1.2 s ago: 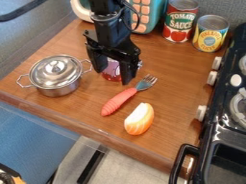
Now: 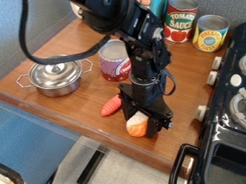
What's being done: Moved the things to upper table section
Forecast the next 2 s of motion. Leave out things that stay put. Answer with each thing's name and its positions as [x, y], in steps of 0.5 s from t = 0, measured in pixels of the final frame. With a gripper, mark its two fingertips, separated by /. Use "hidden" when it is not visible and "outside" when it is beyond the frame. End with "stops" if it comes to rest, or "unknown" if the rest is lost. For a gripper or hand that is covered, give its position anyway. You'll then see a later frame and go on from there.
orange and white toy sushi: [140, 121] [129, 77] [102, 24] [77, 24] [69, 30]
black robot gripper: [128, 124]/[151, 137] [119, 80]/[140, 90] [93, 27]/[114, 34] [69, 26]/[87, 32] [61, 33]/[78, 38]

